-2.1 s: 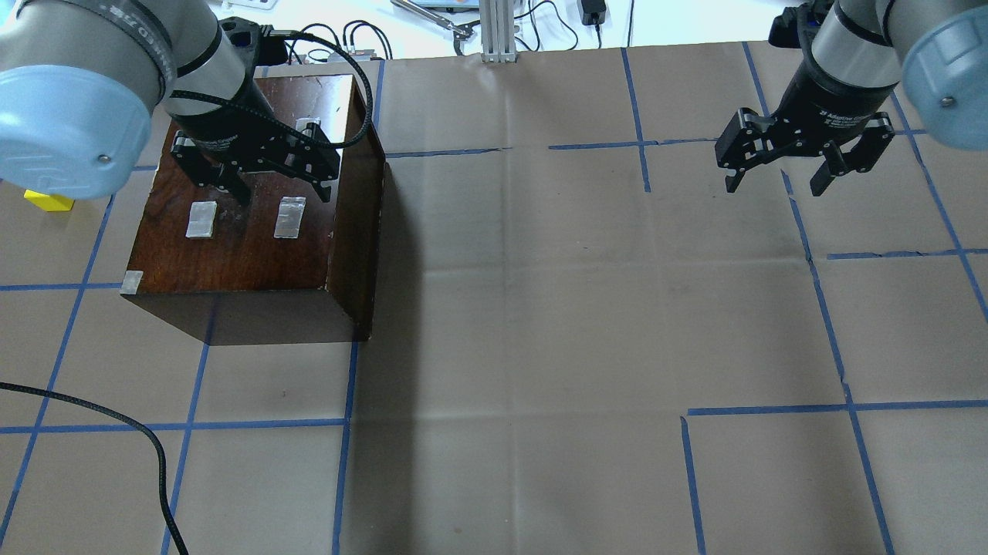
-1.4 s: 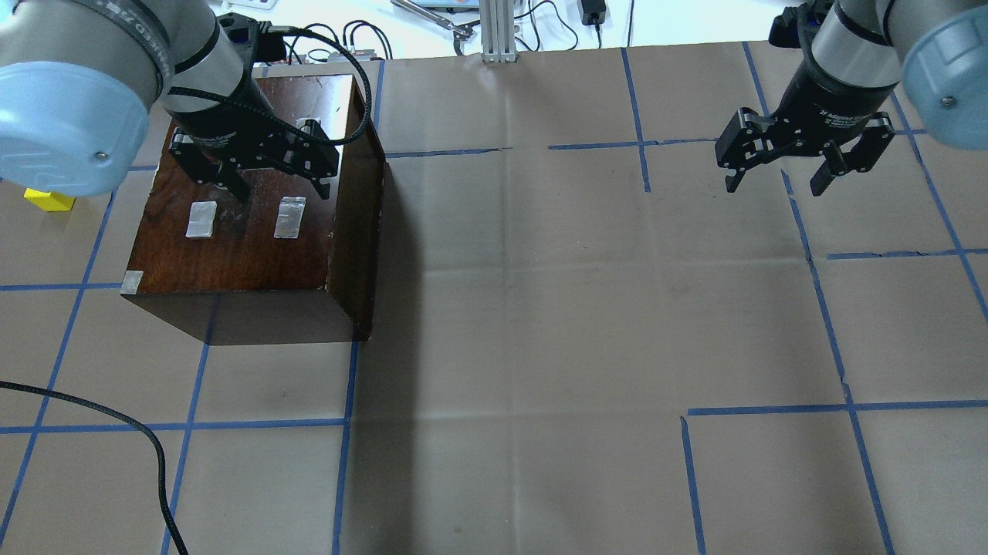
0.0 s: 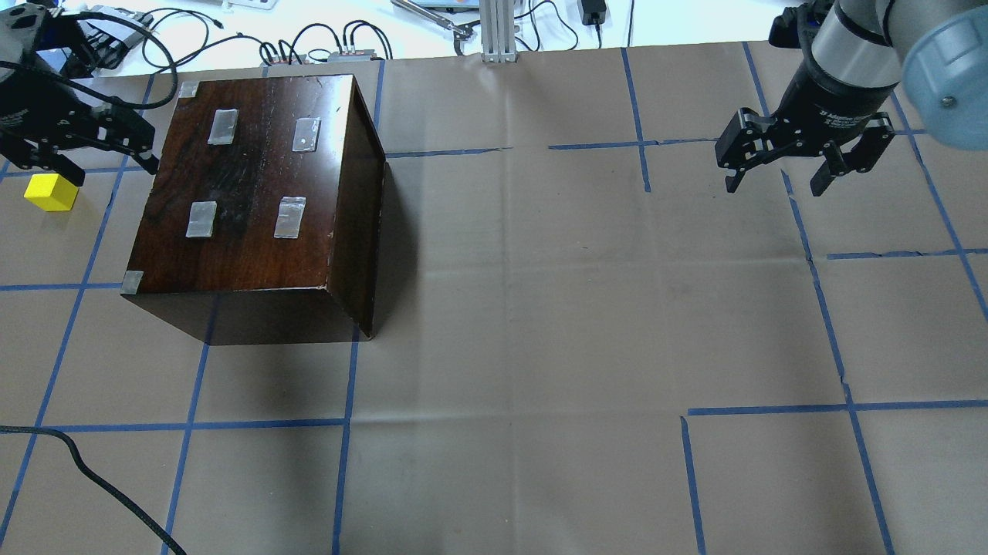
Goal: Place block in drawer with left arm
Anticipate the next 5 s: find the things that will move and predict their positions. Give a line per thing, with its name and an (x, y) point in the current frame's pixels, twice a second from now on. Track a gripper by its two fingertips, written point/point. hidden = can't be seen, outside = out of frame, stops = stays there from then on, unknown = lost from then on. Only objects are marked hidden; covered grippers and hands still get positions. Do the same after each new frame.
robot's left gripper: (85, 180)/(154, 167) (38, 166)/(98, 149) (45, 175)/(95, 157) (63, 184)/(107, 165) (85, 198)/(126, 180) (103, 207)/(143, 189) (112, 212)/(150, 194) (121, 215)/(158, 197) (132, 214)/(169, 197) (127, 210)/(165, 194) (122, 211)/(159, 195)

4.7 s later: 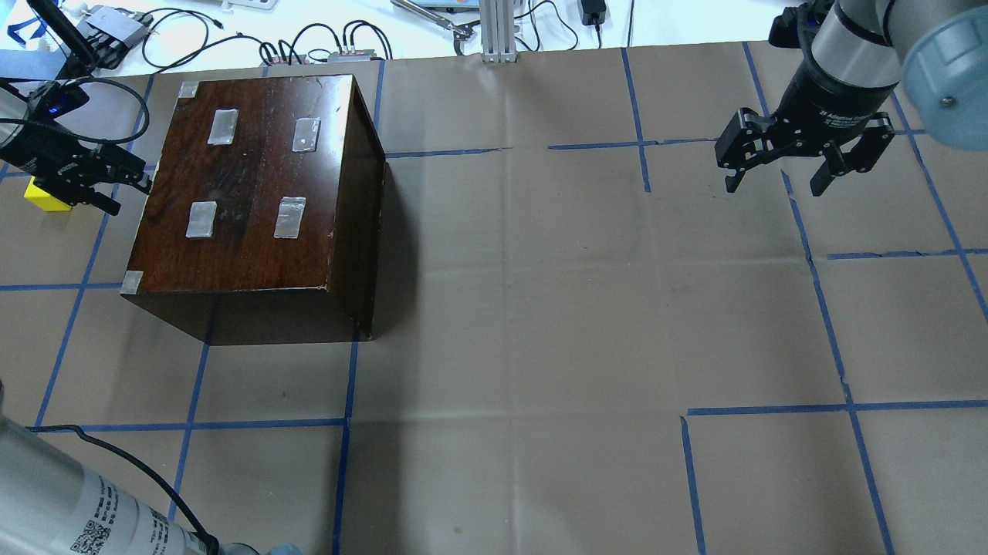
wooden drawer: hidden (218, 205) (214, 205) (202, 206) (188, 207) (175, 207) (161, 208) (150, 209) (138, 210) stops
robot's left gripper: (124, 209)/(162, 194) (119, 212)/(157, 197) (116, 212)/(154, 197) (103, 214)/(140, 200) (91, 217)/(129, 204) (63, 223)/(102, 211) (53, 221)/(92, 210) (43, 226)/(82, 215) (29, 224)/(68, 214) (10, 224)/(50, 216) outside/(19, 194)

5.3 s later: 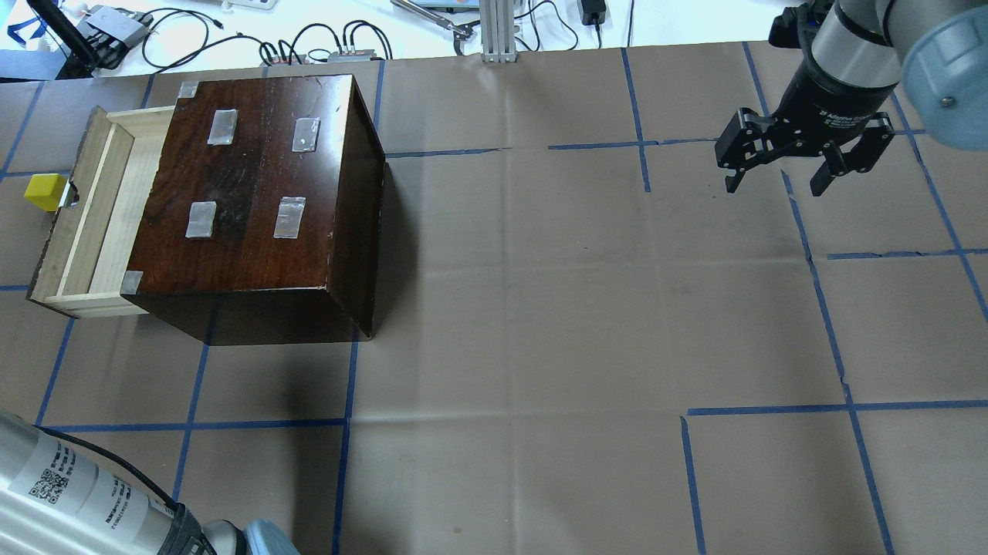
yellow block: (48, 193) (48, 193) (48, 193) (48, 193) (48, 193) (43, 190) (28, 184) (26, 190) (25, 195) (58, 198) (101, 207)
robot's left gripper: outside outside outside/(9, 164) (5, 177)/(48, 171) (28, 185)/(69, 180) (37, 189)/(72, 185) (13, 175)/(39, 173) outside outside (56, 197)/(90, 192) (102, 207)/(135, 202)

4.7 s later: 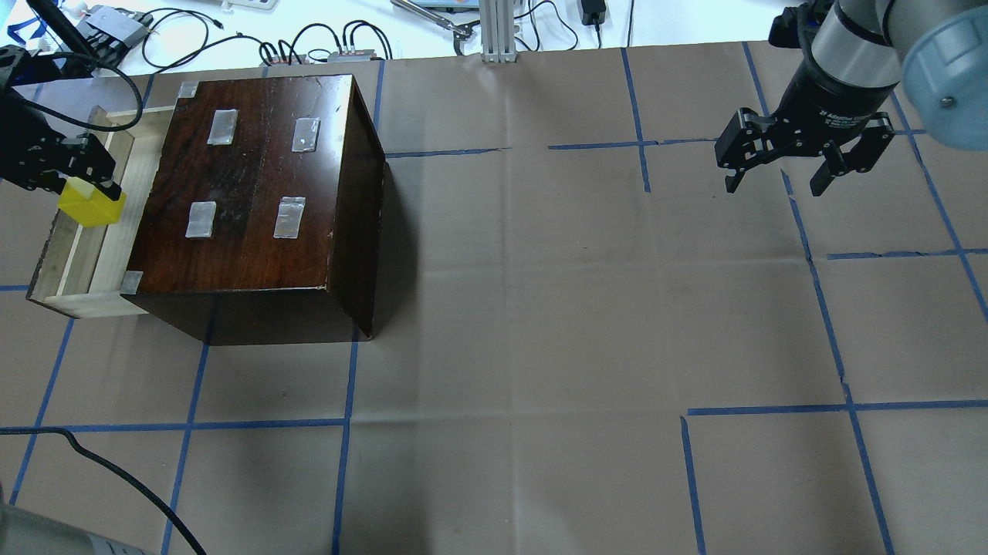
yellow block: (91, 202) (109, 212) (125, 215) stops
robot's left gripper: (86, 201)/(120, 196) (109, 210)/(141, 205) (88, 197)/(138, 190) (54, 175)/(116, 167) (39, 172)/(105, 162) (70, 164)/(143, 147) (183, 167)/(260, 149) (247, 188)/(324, 175) (243, 204)/(321, 195) (243, 205)/(321, 201) (242, 207)/(320, 205)

